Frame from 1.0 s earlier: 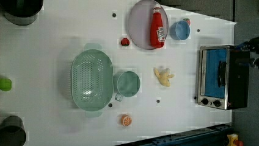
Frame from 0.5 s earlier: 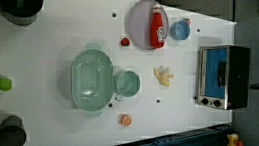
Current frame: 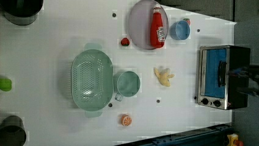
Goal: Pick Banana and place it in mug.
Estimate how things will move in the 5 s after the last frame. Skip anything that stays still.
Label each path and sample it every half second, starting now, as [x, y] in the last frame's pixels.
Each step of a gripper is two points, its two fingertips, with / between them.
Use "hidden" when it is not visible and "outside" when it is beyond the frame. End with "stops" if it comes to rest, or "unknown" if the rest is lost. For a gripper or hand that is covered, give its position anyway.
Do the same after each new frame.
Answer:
peeled yellow toy banana: [163, 77] [163, 77] [163, 77] [163, 77] [163, 77] [162, 77] [166, 77] [196, 74] [197, 78] [164, 88] [139, 93]
black two-finger robot gripper: [227, 73]/[235, 90] [184, 84]/[197, 93] [170, 77]/[183, 84] [164, 74]/[176, 82] [158, 73]/[170, 79] [158, 73]/[165, 77] [162, 73]/[168, 76] [192, 67]/[197, 72] [192, 71]/[198, 76] [160, 82]/[166, 86] [134, 86]/[140, 90]

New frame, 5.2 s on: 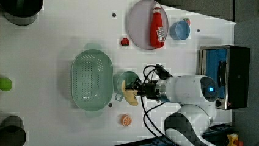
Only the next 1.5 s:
peeled yellow toy banana: [129, 94] [128, 92] [127, 90] [126, 88]
black two-finger robot gripper: [125, 88]/[131, 91] [162, 78]/[169, 87] [199, 68]/[208, 82] [235, 58]/[246, 78]

